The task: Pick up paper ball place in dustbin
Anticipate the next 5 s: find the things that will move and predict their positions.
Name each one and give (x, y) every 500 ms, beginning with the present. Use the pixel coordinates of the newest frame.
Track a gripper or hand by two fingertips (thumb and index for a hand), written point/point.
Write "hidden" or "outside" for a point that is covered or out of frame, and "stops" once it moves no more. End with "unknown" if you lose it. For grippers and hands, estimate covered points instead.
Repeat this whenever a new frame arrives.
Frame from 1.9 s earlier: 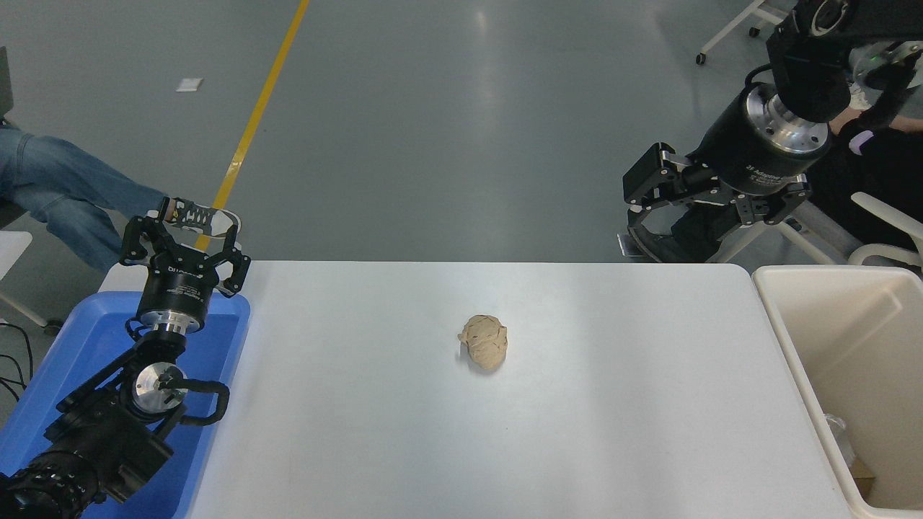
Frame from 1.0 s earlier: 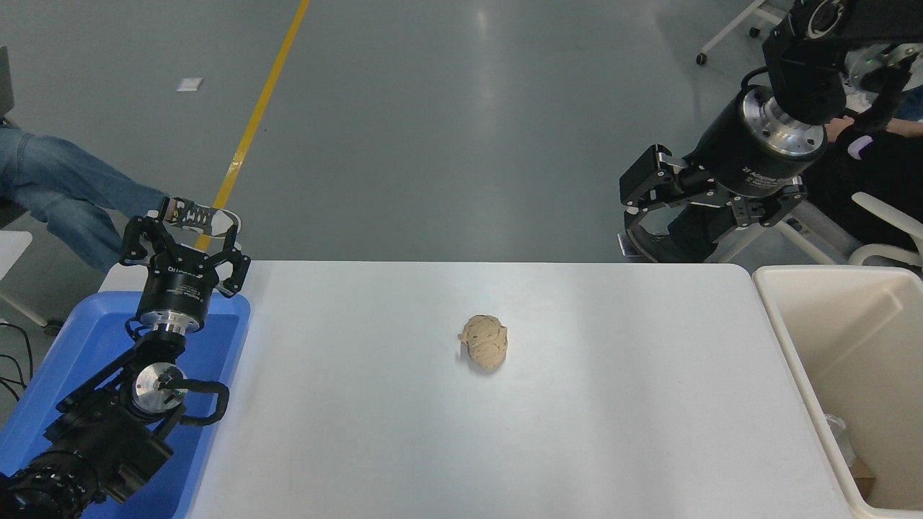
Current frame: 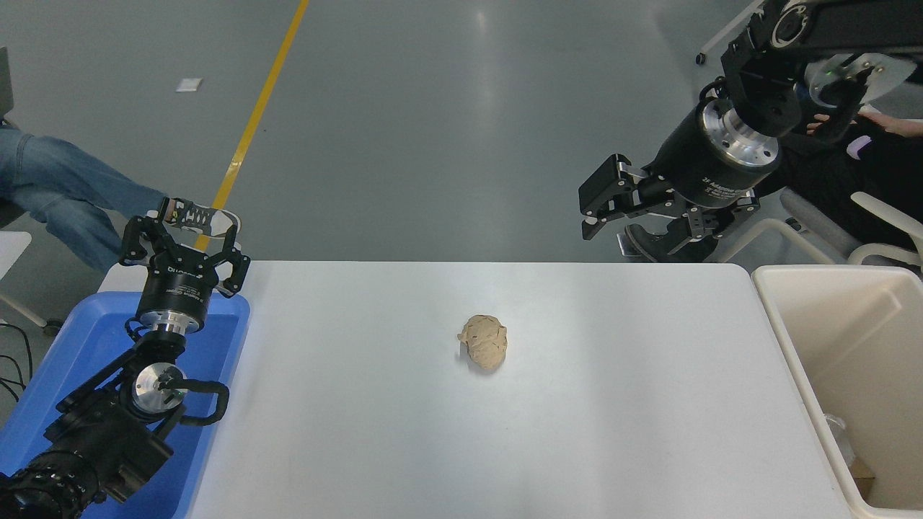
left hand: (825, 118)/(808, 128) outside (818, 117)/(808, 127) (818, 115)/(809, 125) (818, 115)/(809, 125) (818, 115)/(809, 125) (818, 115)/(809, 125) (807, 123)/(791, 128) (761, 128)/(747, 137) (721, 162)/(712, 179) (720, 188)/(697, 197)
right hand: (875, 123)/(860, 112) outside (877, 123)/(861, 114) (877, 123)/(861, 114) (877, 123)/(861, 114) (877, 123)/(861, 114) (877, 123)/(861, 114) (877, 123)/(861, 114) (849, 131)/(837, 112) (771, 146)/(754, 123) (717, 161)/(695, 144)
robot's right gripper: (590, 230)/(664, 244) (529, 299)/(597, 307) (512, 300)/(569, 310) (514, 306)/(564, 326) (511, 325)/(554, 355) (484, 337)/(520, 376) (493, 326)/(518, 372) (490, 315)/(504, 366) (497, 322)/(499, 377) (500, 319)/(495, 366) (490, 345)/(490, 345)

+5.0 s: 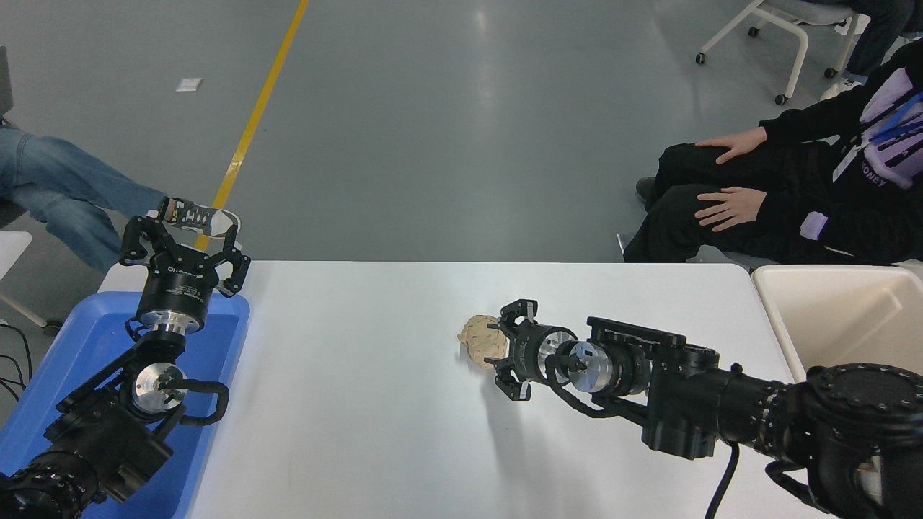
crumpled brown paper ball: (485, 342) (485, 342) (485, 342) (495, 359) (505, 365) (506, 368) (502, 371) (490, 361) (506, 338) (600, 258) (666, 201)
left hand: (721, 189)/(698, 198) (674, 169)/(645, 180) (562, 186)/(541, 204) (478, 279)/(468, 311) (487, 282)/(475, 305) (596, 215)/(579, 229) (676, 174)/(654, 185) (719, 181)/(706, 192) (738, 179)/(727, 194) outside outside
right hand: (717, 161)/(695, 144) (716, 161)/(686, 150) (688, 166)/(664, 161) (660, 182)/(642, 182) (661, 181)/(644, 185) (679, 173)/(662, 174) (707, 171)/(691, 171) outside outside outside outside
robot's right gripper: (491, 344)/(491, 344) (486, 344)/(486, 349) (500, 314)/(497, 366) (500, 315)/(497, 364) (500, 316)/(498, 370) (506, 346)/(517, 394) (506, 371)/(507, 376) (493, 369)/(493, 369) (498, 351)/(498, 351) (608, 259)/(608, 259) (676, 202)/(676, 202)

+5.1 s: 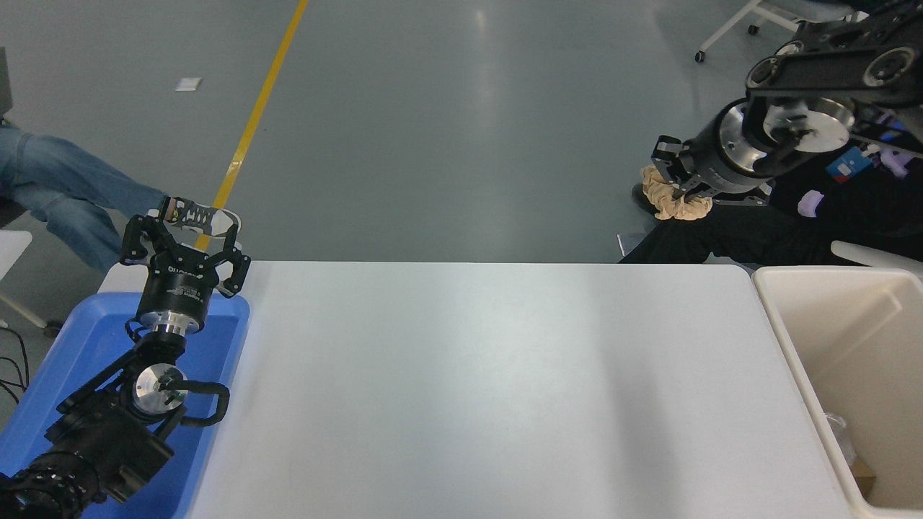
crumpled brown paper ball: (675, 193) (699, 142) (794, 131) hidden hidden hidden (903, 340) (904, 340) hidden hidden hidden
left hand: outside (736, 180)/(728, 190) (768, 221)/(742, 223) (843, 158)/(831, 166) (837, 172)/(823, 178) (843, 183)/(828, 193) (787, 195)/(776, 204) (721, 202)/(711, 206) outside (761, 249)/(744, 252) (801, 354)/(804, 373)
right hand: outside outside (831, 196)/(813, 202) (875, 195)/(861, 206) (880, 222)/(864, 230) (874, 232)/(857, 239) (869, 223)/(855, 232) (870, 207)/(855, 216) (883, 195)/(863, 199) outside outside
robot's right gripper: (682, 192)/(682, 192) (715, 136)/(715, 136) (785, 123)/(785, 123) outside outside outside (921, 342)/(921, 342) (907, 326)/outside (910, 318)/outside (894, 311)/outside (744, 271)/(808, 307)

